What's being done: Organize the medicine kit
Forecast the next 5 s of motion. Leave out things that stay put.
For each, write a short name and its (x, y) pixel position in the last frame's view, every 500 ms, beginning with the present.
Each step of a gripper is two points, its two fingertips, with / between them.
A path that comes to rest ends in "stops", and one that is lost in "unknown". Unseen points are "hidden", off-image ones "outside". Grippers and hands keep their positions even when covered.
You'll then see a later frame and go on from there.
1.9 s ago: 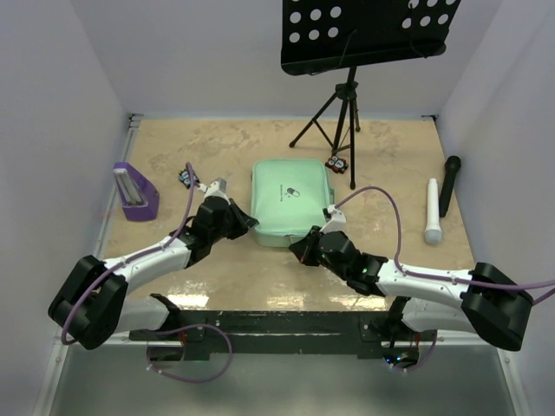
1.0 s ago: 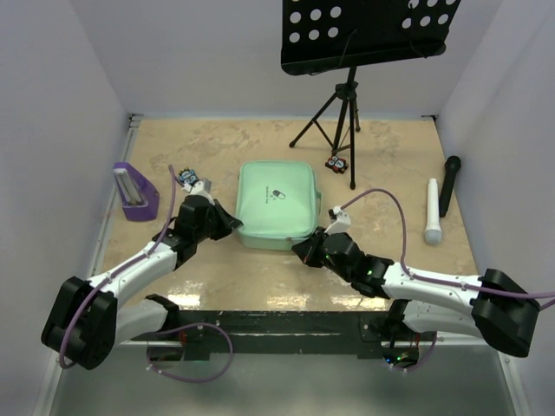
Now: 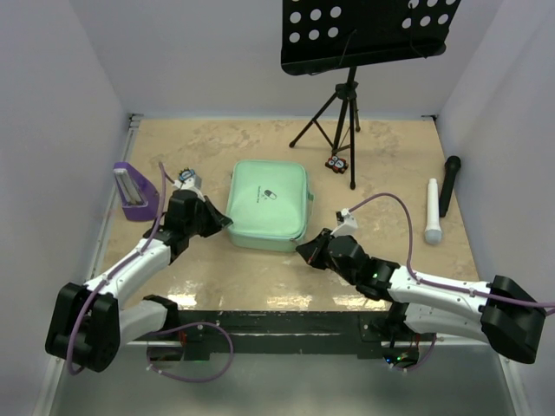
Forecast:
robot's left gripper: (226, 220)/(226, 220) (197, 208)/(214, 197) (241, 241)/(259, 228) (252, 241)/(268, 228) (259, 237)/(264, 232) (250, 228)/(250, 228) (247, 225)/(247, 225) (242, 222)/(242, 222) (234, 219)/(234, 219) (219, 212)/(219, 212) (210, 220)/(225, 210)
robot's right gripper: (299, 248)/(299, 248) (298, 248)/(298, 248) (296, 247)/(296, 247) (295, 248)/(295, 248) (294, 248)/(294, 248) (289, 247)/(289, 247) (290, 247)/(290, 247) (291, 246)/(291, 246) (294, 248)/(294, 248) (297, 250)/(298, 250) (273, 250)/(283, 249)

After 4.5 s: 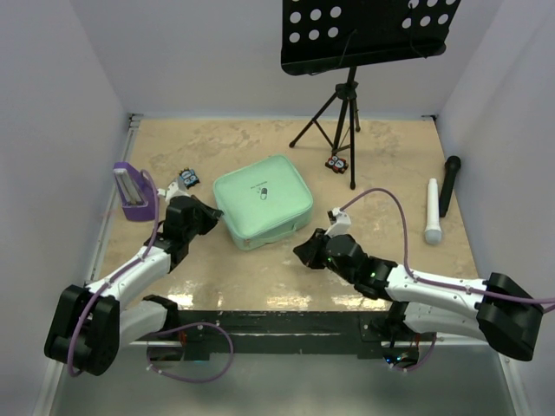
robot's left gripper: (219, 212)/(219, 212) (211, 220)/(225, 209) (222, 228)/(237, 217) (228, 223)/(237, 217) (221, 219)/(233, 213) (242, 238)/(245, 238) (240, 242)/(240, 242) (244, 252)/(244, 252) (247, 245)/(247, 245) (255, 244)/(255, 244) (259, 240)/(259, 240)
robot's right gripper: (295, 249)/(297, 249) (271, 251)/(281, 249) (252, 251)/(264, 249) (245, 245)/(259, 243) (252, 229)/(259, 228) (268, 219)/(268, 219) stops

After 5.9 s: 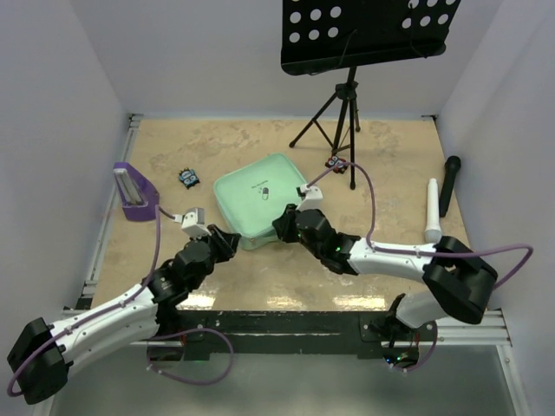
robot's left gripper: (233, 235)/(238, 234) (218, 221)/(239, 215) (226, 224)/(246, 219) (239, 211)/(252, 210) (247, 214)/(257, 214) (249, 214)/(258, 213) (251, 214)/(259, 213) (251, 214)/(258, 213) (251, 214)/(258, 213) (251, 214)/(258, 213) (245, 215)/(260, 212)
robot's right gripper: (274, 222)/(278, 221) (267, 253)/(279, 246) (263, 252)/(277, 241) (259, 253)/(266, 248) (257, 254)/(267, 247) (254, 249)/(262, 242) (250, 247)/(257, 242) (249, 243)/(254, 240) stops

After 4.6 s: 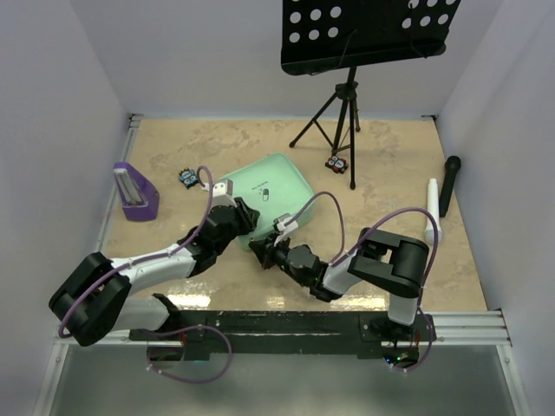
mint green medicine case: (264, 201) (264, 200) (264, 199) (269, 199) (274, 199) (280, 199) (281, 201) (280, 203) (279, 206) (275, 209) (273, 211)
robot's left gripper: (251, 214)/(258, 213) (243, 215)/(260, 212) (228, 227)/(247, 220) (232, 230)/(246, 223) (242, 221)/(242, 221) (241, 220)/(241, 220) (239, 220)/(239, 220) (238, 220)/(238, 220) (235, 221)/(235, 221) (230, 221)/(230, 221) (225, 222)/(228, 220)
robot's right gripper: (251, 241)/(251, 241) (250, 241)/(250, 241) (254, 240)/(254, 240) (255, 239)/(255, 239) (257, 239)/(257, 239) (261, 239)/(261, 239) (268, 240)/(268, 240) (271, 242)/(271, 242) (272, 244)/(272, 244) (281, 247)/(281, 247) (285, 251)/(290, 252)

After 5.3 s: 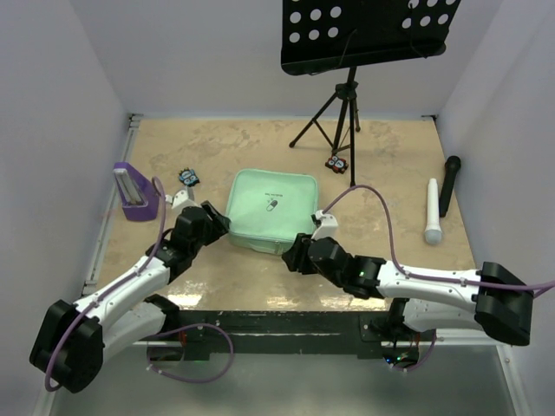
robot's left gripper: (213, 227)/(226, 220) (218, 223)/(228, 218) (229, 263)/(237, 259) (236, 261)/(244, 257) (233, 250)/(241, 246) (223, 232)/(232, 228) (225, 216)/(234, 212) (206, 183)/(215, 177) (248, 239)/(254, 238) (258, 246)/(264, 246) (249, 226)/(255, 224)
robot's right gripper: (283, 256)/(295, 255) (285, 204)/(298, 205) (293, 165)/(307, 167) (289, 167)/(299, 167) (295, 181)/(305, 182) (304, 201)/(313, 202) (302, 217)/(312, 218) (295, 183)/(305, 184) (292, 166)/(301, 167) (299, 174)/(307, 175) (307, 188)/(315, 189)

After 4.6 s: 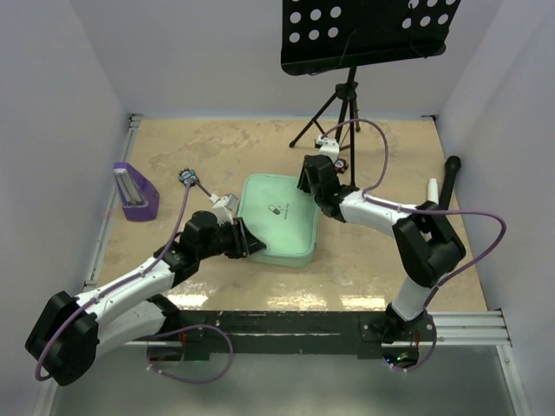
mint green medicine case: (277, 219) (273, 219) (268, 218) (266, 217) (266, 217) (272, 215) (281, 213) (286, 212) stops
robot's left gripper: (258, 245)/(264, 244) (246, 220)/(252, 218) (251, 201)/(257, 199) (222, 181)/(230, 179) (204, 240)/(212, 235) (220, 246)/(228, 242) (240, 239)/(248, 238) (236, 227)/(244, 225) (238, 233)/(245, 234) (267, 253)/(274, 256) (269, 257)/(281, 261)
robot's right gripper: (301, 176)/(309, 177) (307, 191)/(315, 192) (307, 204)/(315, 205) (309, 202)/(318, 202) (289, 201)/(296, 200) (286, 210)/(292, 209) (295, 220)/(301, 219) (293, 220)/(299, 219) (276, 228)/(276, 228) stops

